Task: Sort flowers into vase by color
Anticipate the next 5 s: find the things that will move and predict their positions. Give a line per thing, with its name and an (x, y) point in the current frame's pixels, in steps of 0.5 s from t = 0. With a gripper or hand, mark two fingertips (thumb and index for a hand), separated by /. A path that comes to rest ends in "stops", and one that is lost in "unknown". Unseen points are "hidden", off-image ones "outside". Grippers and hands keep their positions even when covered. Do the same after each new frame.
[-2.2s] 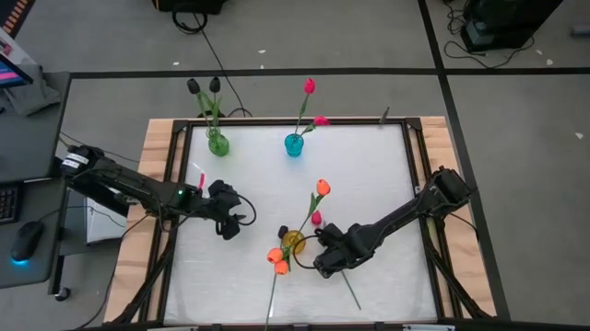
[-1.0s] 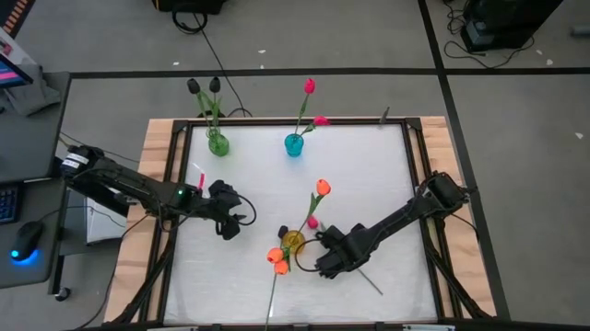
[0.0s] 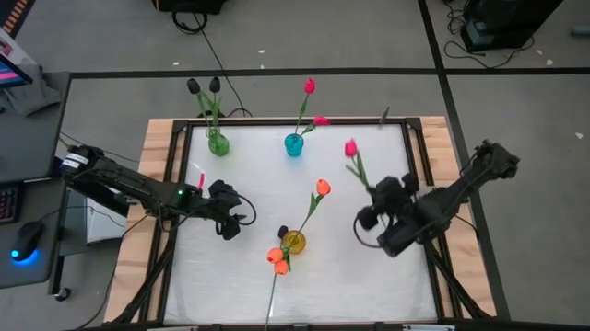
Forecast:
pink tulip: (366, 185) (374, 137) (362, 105) (345, 77) (330, 62) (319, 66) (308, 69) (297, 79) (293, 88) (292, 89) (293, 94)
robot's right gripper: (368, 190)/(369, 190) (374, 135)/(374, 135) (346, 105)/(346, 105) (334, 83)/(334, 83) (326, 70)/(327, 70) (311, 72)/(311, 72) (305, 75)/(305, 75) (300, 84)/(300, 84) (292, 90)/(292, 89) (293, 93)/(293, 93) (292, 99)/(292, 99)

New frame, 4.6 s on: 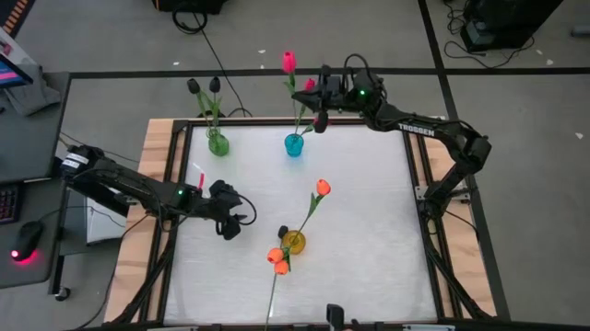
pink tulip: (292, 89) (293, 95) (292, 103) (291, 111) (293, 111) (298, 98) (301, 87) (296, 93) stops
robot's right gripper: (292, 95)/(292, 95) (293, 99)/(293, 99) (293, 107)/(293, 106) (292, 115)/(292, 115) (293, 117)/(293, 117) (295, 104)/(295, 104) (300, 93)/(300, 93) (291, 98)/(291, 98) (291, 101)/(291, 101) (296, 96)/(296, 95) (295, 98)/(295, 97)

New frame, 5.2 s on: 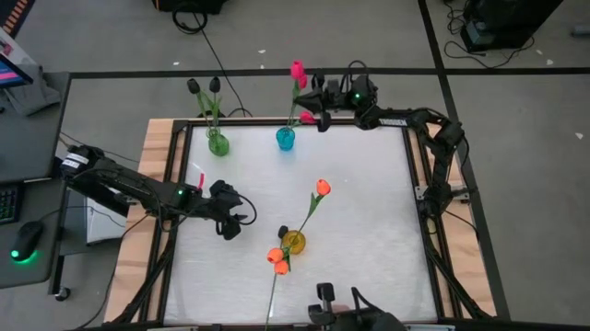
pink tulip: (295, 96) (291, 101) (294, 98) (293, 100) (291, 103) (288, 108) (286, 110) (285, 111) stops
robot's right gripper: (294, 100)/(294, 99) (290, 106)/(290, 106) (292, 103)/(292, 103) (292, 104)/(292, 103) (290, 107)/(289, 107) (287, 110)/(287, 109) (286, 113)/(286, 113) (286, 115)/(286, 115) (286, 116)/(286, 115) stops

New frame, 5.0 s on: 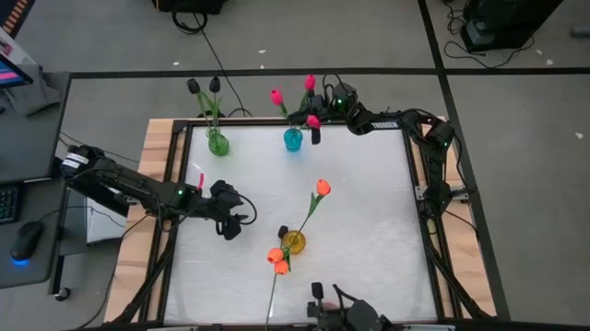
human hand: outside outside (332, 323)/(327, 302) (340, 322)/(334, 299) (353, 319)/(346, 292) (366, 308)/(360, 282) (381, 300)/(377, 275) (391, 308)/(392, 281) outside outside outside
robot's left gripper: (243, 204)/(248, 216) (243, 204)/(248, 216) (243, 204)/(248, 216) (243, 204)/(248, 216) (243, 204)/(248, 216) (243, 204)/(248, 216) (243, 204)/(248, 216) (243, 204)/(248, 216) (243, 204)/(248, 216) (246, 204)/(251, 216) (255, 205)/(260, 215)
robot's right gripper: (287, 120)/(287, 118) (287, 121)/(287, 117) (291, 122)/(289, 113) (296, 123)/(293, 115) (305, 115)/(302, 107) (316, 105)/(314, 98) (325, 92)/(324, 85) (347, 80)/(351, 72) (363, 98)/(367, 89) (351, 146)/(355, 137) (342, 175)/(344, 167)

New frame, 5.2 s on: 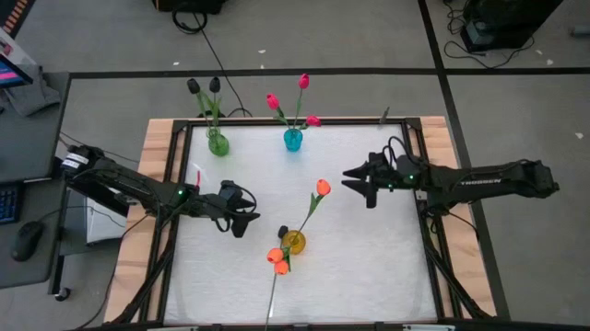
robot's left gripper: (255, 205)/(260, 215) (254, 212)/(259, 221) (247, 232)/(253, 241) (248, 240)/(257, 251) (244, 263)/(255, 271) (256, 275)/(268, 282) (259, 274)/(271, 282) (263, 275)/(275, 282) (263, 272)/(276, 279) (261, 269)/(274, 276) (251, 266)/(264, 273)

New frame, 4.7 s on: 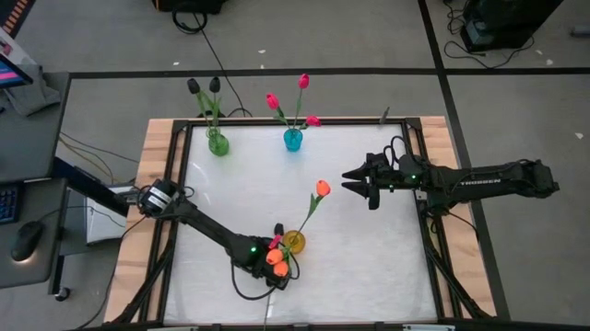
black tulip: (273, 274) (267, 270) (267, 270) (267, 270) (265, 270) (263, 270) (259, 269) (248, 261) (232, 251) (223, 222) (216, 170)
robot's left gripper: (259, 269)/(272, 275) (247, 265)/(260, 272) (255, 260)/(268, 266) (257, 260)/(270, 266) (258, 262)/(267, 266) (260, 264)/(266, 267) (261, 265)/(262, 265) (253, 259)/(254, 260) (239, 246)/(240, 247) (225, 223)/(226, 224) (230, 159)/(231, 159)

